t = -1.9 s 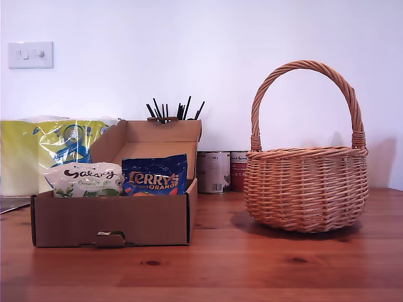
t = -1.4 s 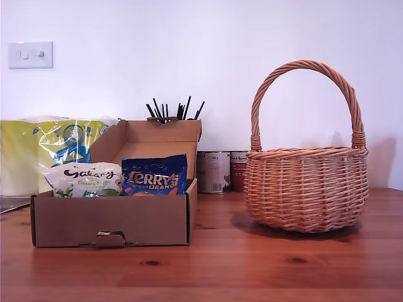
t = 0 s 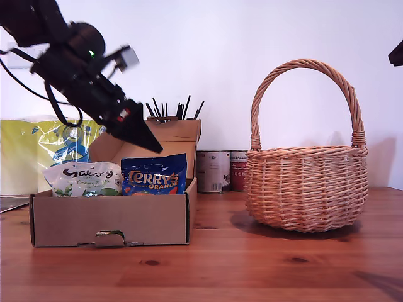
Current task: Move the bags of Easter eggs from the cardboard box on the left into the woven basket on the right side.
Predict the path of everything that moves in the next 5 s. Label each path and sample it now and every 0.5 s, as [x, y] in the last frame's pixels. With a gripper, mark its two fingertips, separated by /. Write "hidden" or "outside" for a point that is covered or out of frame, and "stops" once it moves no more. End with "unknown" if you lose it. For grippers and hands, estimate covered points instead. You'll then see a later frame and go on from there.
blue Terry's mini eggs bag: [154, 197] [156, 181] [157, 165] [158, 150] [174, 104] [258, 85] [299, 110] [308, 148] [307, 177] stops
left gripper: [161, 151]/[157, 149] [160, 149]/[157, 147] [159, 147]/[157, 144] [159, 145]/[157, 142] [172, 100]/[170, 97] [252, 82]/[250, 78] [295, 100]/[292, 97] [304, 126]/[300, 124] [272, 102]/[267, 100] [196, 67]/[194, 65] [102, 131]/[100, 129]
right gripper: [389, 57]/[394, 65] [389, 58]/[393, 65] [389, 58]/[393, 66] [389, 59]/[393, 67] [386, 68]/[391, 76] [386, 69]/[390, 76] [386, 68]/[390, 76] [386, 68]/[390, 76] [386, 68]/[390, 76] [386, 69]/[391, 77] [387, 71]/[391, 79]

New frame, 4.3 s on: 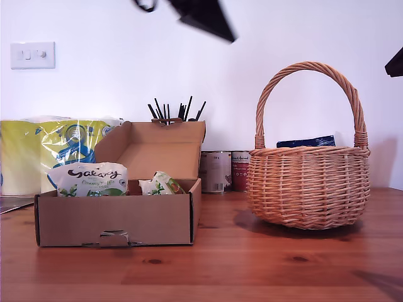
white Galaxy eggs bag: [89, 198] [89, 198] [89, 198] [89, 198] [96, 193] [100, 192] [130, 118] [218, 80] [276, 105] [290, 129] [290, 147]
left gripper: [234, 41]/[231, 40] [140, 105]/[137, 103] [96, 140]/[93, 137] [113, 165]/[110, 161] [119, 187]/[117, 181] [118, 196]/[116, 190] [138, 116]/[136, 113] [218, 74]/[216, 71] [277, 101]/[275, 98] [288, 111]/[285, 109] [277, 88]/[273, 86]

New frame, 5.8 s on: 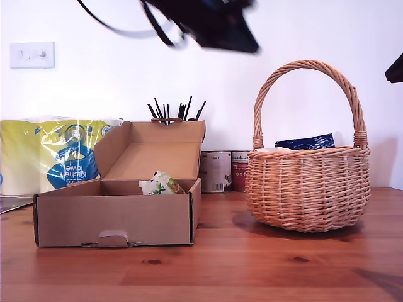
white Galaxy eggs bag: [161, 197] [161, 197] [160, 197] [158, 200] [154, 201] [162, 160] [197, 80] [242, 96] [234, 210] [230, 211] [230, 211]
left gripper: [259, 50]/[254, 50] [182, 93]/[174, 93] [176, 136]/[154, 135] [181, 187]/[160, 182] [171, 195]/[166, 192] [178, 149]/[174, 148] [213, 63]/[210, 63] [279, 56]/[275, 57] [295, 103]/[292, 103] [258, 75]/[255, 76] [232, 116]/[220, 115]

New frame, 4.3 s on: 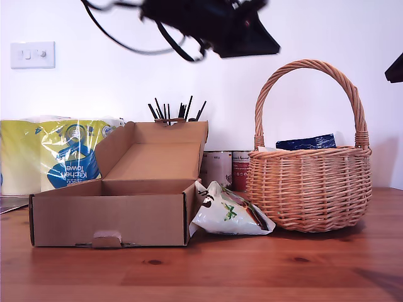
white Galaxy eggs bag: [230, 211] [230, 211] [230, 211] [230, 211] [231, 210] [231, 201] [226, 173] [245, 125] [304, 84] [323, 141] [314, 153]
left gripper: [279, 50]/[276, 50] [227, 113]/[223, 115] [239, 119]/[216, 115] [241, 164]/[217, 156] [241, 200]/[219, 191] [235, 199]/[226, 194] [229, 173]/[226, 170] [249, 123]/[246, 120] [305, 82]/[302, 80] [324, 138]/[318, 136] [315, 121]/[298, 120]

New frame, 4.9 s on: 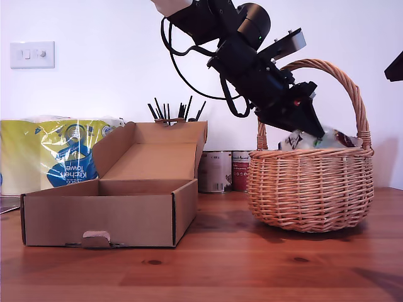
white Galaxy eggs bag: [318, 148] [305, 164] [301, 169] stops
left gripper: [322, 137]/[303, 135] [298, 85]/[288, 85] [262, 95]/[257, 95] [222, 131]/[218, 130] [179, 129]/[176, 129] [150, 108]/[147, 107] [142, 146]/[139, 145] [128, 176]/[125, 176] [113, 205]/[108, 201] [109, 214]/[105, 210] [108, 211]/[105, 208]

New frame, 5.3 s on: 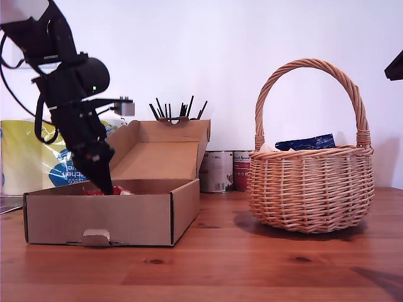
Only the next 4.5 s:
red chocolate eggs bag: [115, 202] hidden hidden hidden hidden hidden hidden [117, 185] [160, 135] [247, 98]
left gripper: [111, 193]/[108, 192] [118, 162]/[115, 161] [131, 167]/[128, 167] [127, 208]/[121, 205] [124, 215]/[119, 211] [121, 221]/[117, 217] [117, 214]/[114, 212] [120, 182]/[117, 180] [165, 131]/[162, 129] [250, 95]/[247, 93]

